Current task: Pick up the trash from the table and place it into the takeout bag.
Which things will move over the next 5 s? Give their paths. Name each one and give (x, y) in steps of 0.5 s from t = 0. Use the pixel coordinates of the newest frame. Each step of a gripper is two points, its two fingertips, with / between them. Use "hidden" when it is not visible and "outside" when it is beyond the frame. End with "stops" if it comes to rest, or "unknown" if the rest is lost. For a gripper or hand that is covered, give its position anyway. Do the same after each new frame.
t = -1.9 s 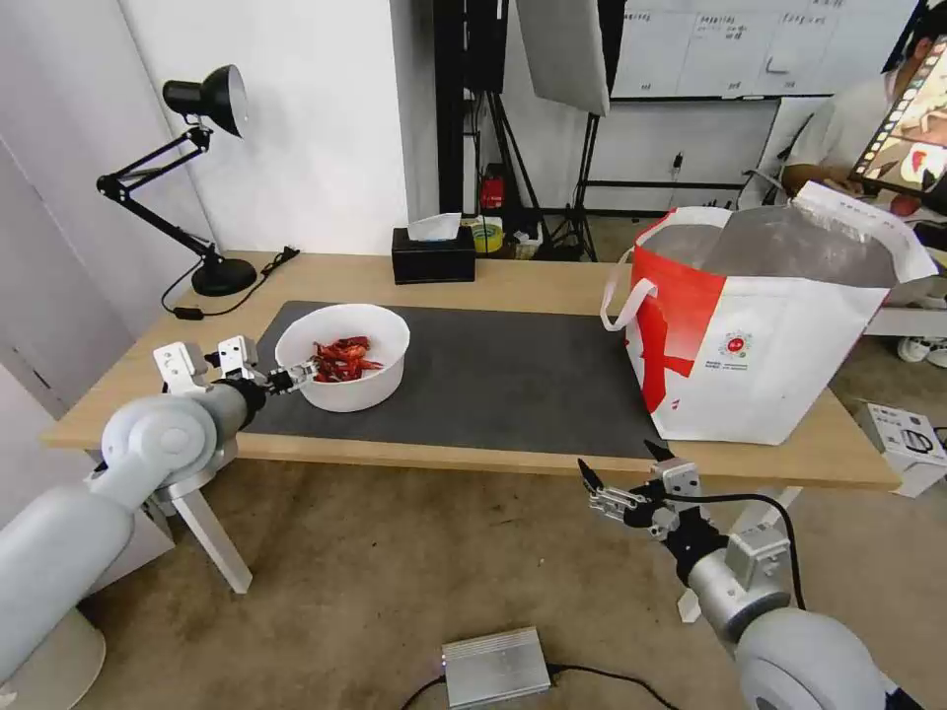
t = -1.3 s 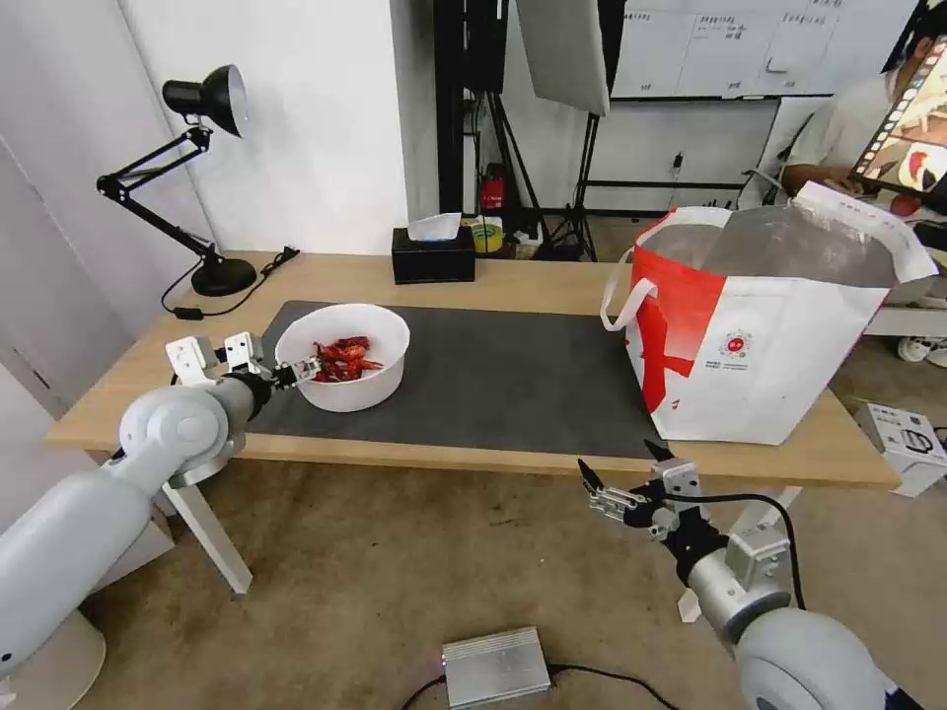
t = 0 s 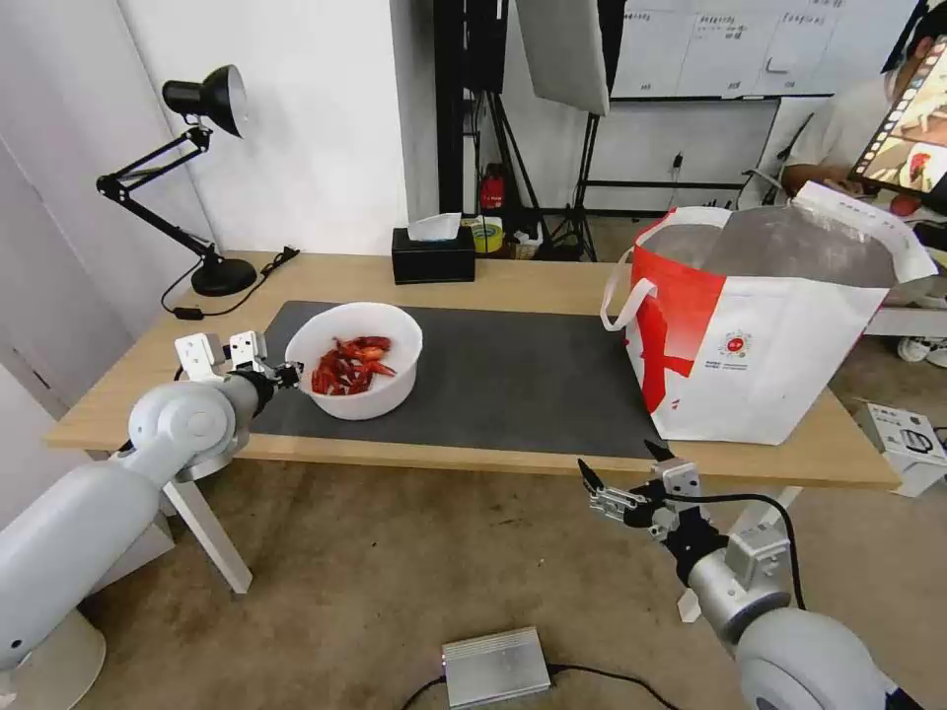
white plastic bowl with red food scraps: (354, 359) (351, 365) (357, 368) (375, 375) (399, 376) (428, 370) (458, 358) (487, 338) (516, 324) (545, 303) (563, 279)
robot's left gripper: (293, 366)/(302, 364) (292, 364)/(293, 364) (297, 366)/(297, 365) (311, 365)/(312, 365) (337, 357)/(337, 357) (367, 348)/(367, 348) (396, 341)/(396, 341) (423, 318)/(423, 318) (450, 299)/(451, 299) (475, 280)/(475, 280) (492, 258)/(492, 257)

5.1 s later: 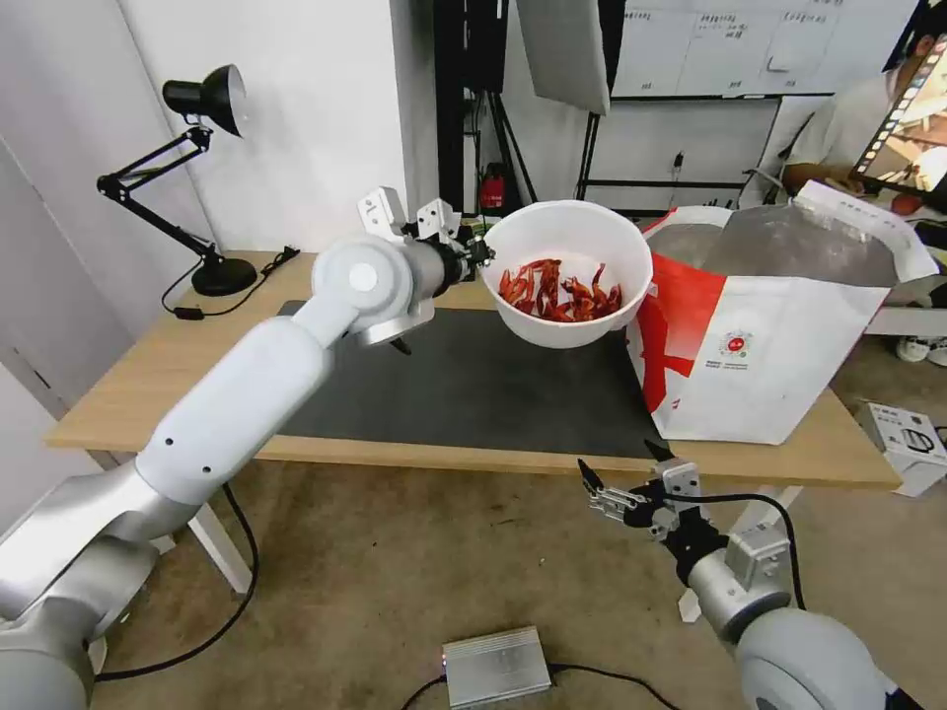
white plastic bowl with red food scraps: (567, 274) (582, 247) (599, 229) (616, 211) (637, 203) (660, 200) (685, 189) (705, 182) (708, 192) (712, 202) (712, 211)
robot's left gripper: (493, 252)/(493, 252) (505, 226)/(505, 226) (510, 196)/(510, 196) (530, 185)/(530, 185) (552, 178)/(552, 178) (574, 169)/(574, 169) (588, 157)/(588, 157) (611, 158)/(611, 158) (627, 157)/(627, 157) (630, 161)/(630, 161) (634, 184)/(635, 184)

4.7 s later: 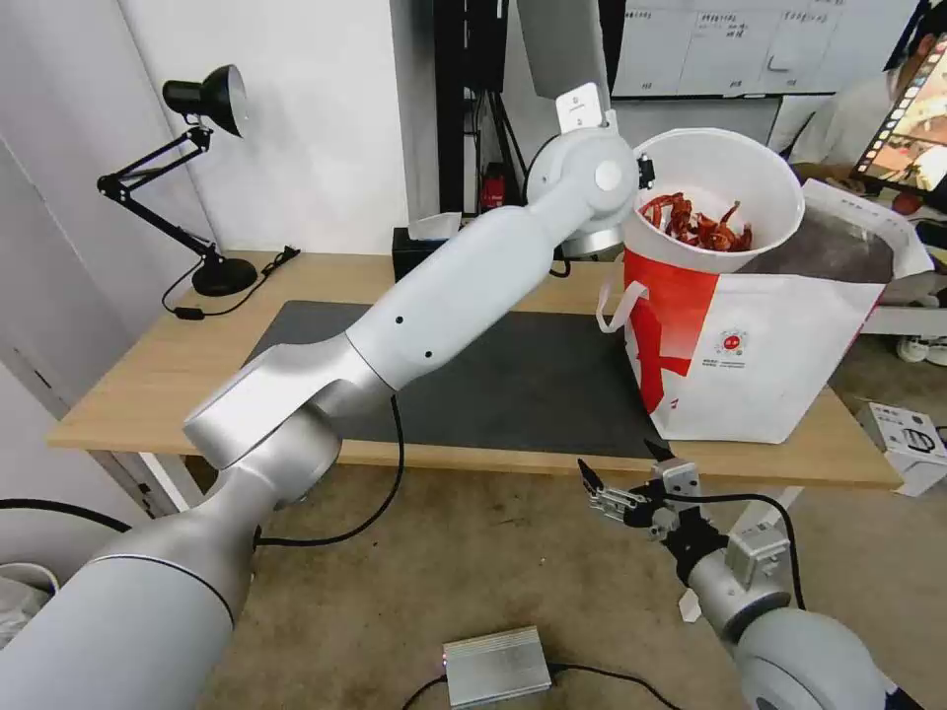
white plastic bowl with red food scraps: (713, 206) (712, 215) (711, 224) stops
robot's left gripper: (628, 177)/(629, 177) (635, 187)/(636, 187) (624, 189)/(653, 181) (606, 189)/(676, 171) (610, 175)/(689, 162) (551, 161)/(625, 156) (484, 212)/(549, 208) (408, 257)/(467, 256) (337, 325)/(395, 326) (318, 365)/(378, 372) (282, 395)/(345, 400)

